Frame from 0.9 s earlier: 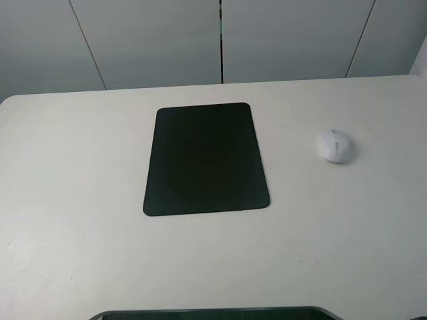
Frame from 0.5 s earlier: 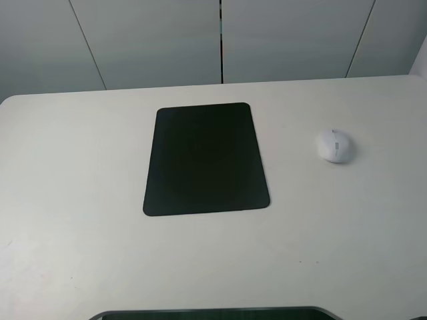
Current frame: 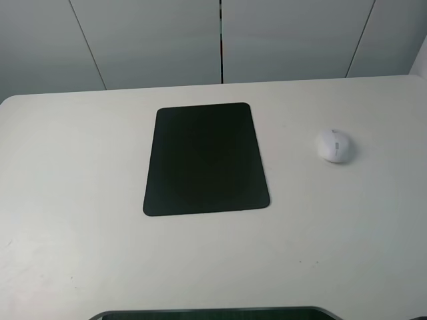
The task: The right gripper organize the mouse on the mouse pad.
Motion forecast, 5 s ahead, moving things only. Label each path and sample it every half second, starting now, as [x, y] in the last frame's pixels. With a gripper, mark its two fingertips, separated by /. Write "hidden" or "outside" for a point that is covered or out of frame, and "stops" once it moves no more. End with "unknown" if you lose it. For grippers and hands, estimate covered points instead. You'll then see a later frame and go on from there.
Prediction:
white computer mouse: [334, 146] [334, 146] [334, 146] [334, 146] [334, 146] [334, 146] [334, 146] [332, 145] [331, 140] [302, 128] [251, 122]
robot gripper: outside outside [375, 147]/[426, 147] [351, 141]/[405, 141] [318, 137]/[371, 139] [309, 141]/[357, 146] [310, 148]/[354, 153] [314, 152]/[347, 155] [312, 146]/[345, 150] [285, 134]/[317, 137] [235, 129]/[266, 129]

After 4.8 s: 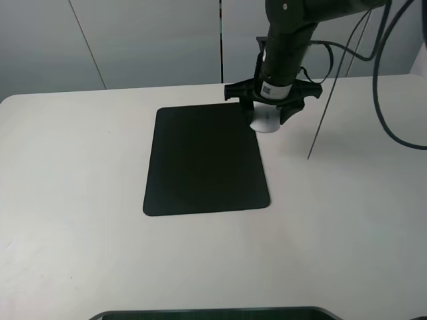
white computer mouse: [266, 116] [220, 135] [201, 147] [203, 152] stops
robot gripper: [250, 123]/[281, 124] [205, 143]/[236, 141] [186, 156]/[217, 153] [186, 161]/[220, 158] [181, 160]/[226, 156] [185, 137]/[236, 133] [248, 114]/[288, 113] [326, 92]/[350, 95] [404, 71]/[412, 78] outside outside

